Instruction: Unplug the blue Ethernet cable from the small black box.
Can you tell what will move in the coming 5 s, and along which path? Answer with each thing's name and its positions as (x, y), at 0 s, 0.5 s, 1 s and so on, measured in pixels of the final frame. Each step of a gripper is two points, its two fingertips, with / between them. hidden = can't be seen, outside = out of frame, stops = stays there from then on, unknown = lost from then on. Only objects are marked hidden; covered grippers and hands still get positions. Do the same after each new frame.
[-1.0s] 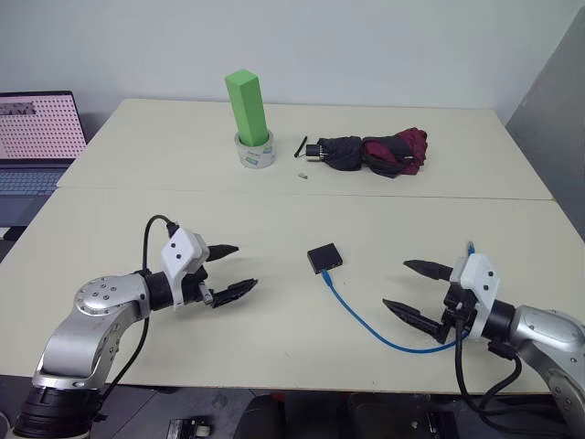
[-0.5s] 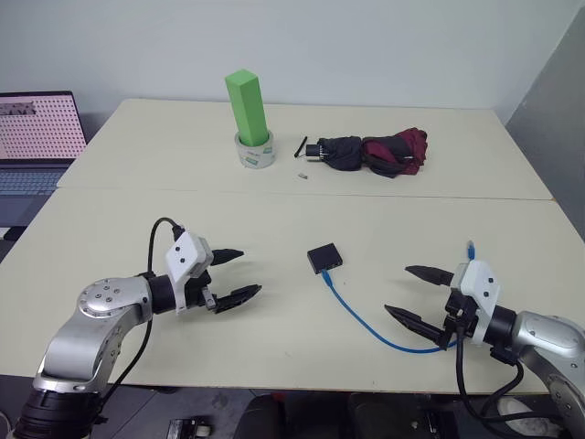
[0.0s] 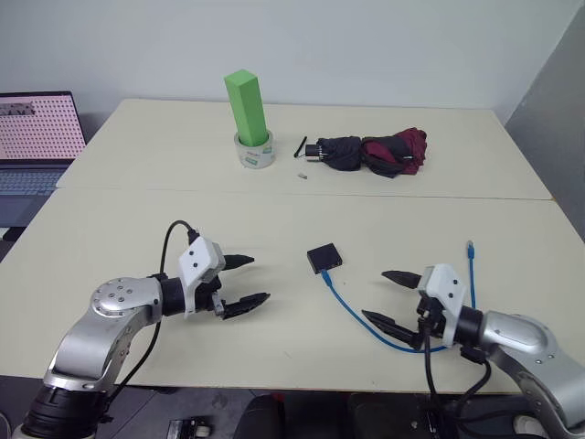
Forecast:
small black box: (324, 258) (324, 258) (320, 254) (320, 244) (300, 262) (300, 259) (301, 262) stops
blue Ethernet cable: (413, 313) (413, 313) (415, 309) (433, 288) (424, 287) stops
left gripper: (255, 260)/(271, 294) (267, 255)/(281, 292) (266, 254)/(281, 289) (271, 258)/(287, 279) (294, 248)/(304, 268) (300, 255)/(303, 261) (301, 259)/(305, 264) stops
right gripper: (381, 273)/(361, 310) (337, 275)/(314, 304) (334, 271)/(328, 277) (344, 252)/(343, 260) (327, 262)/(328, 270) (327, 258)/(328, 266) (327, 259)/(325, 274) (327, 260)/(321, 282) (326, 264)/(319, 285) (324, 268)/(320, 280) (323, 271)/(321, 277)

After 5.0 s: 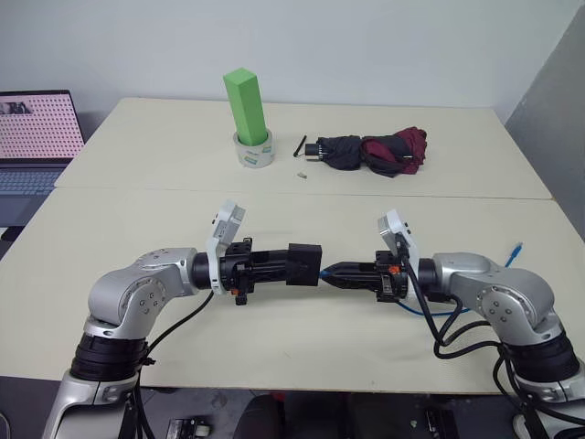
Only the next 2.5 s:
small black box: (304, 264) (291, 271) (291, 252) (239, 208) (234, 213) (233, 215)
blue Ethernet cable: (428, 288) (452, 289) (475, 284) stops
left gripper: (304, 262)/(308, 267) (294, 268)/(296, 275) (292, 249)/(296, 256) (237, 204)/(247, 209) (225, 216)/(242, 227) (218, 226)/(241, 244)
right gripper: (323, 271)/(321, 277) (354, 251)/(353, 255) (402, 220)/(387, 230) (339, 223)/(326, 254) (358, 229)/(345, 259) (383, 237)/(367, 264)

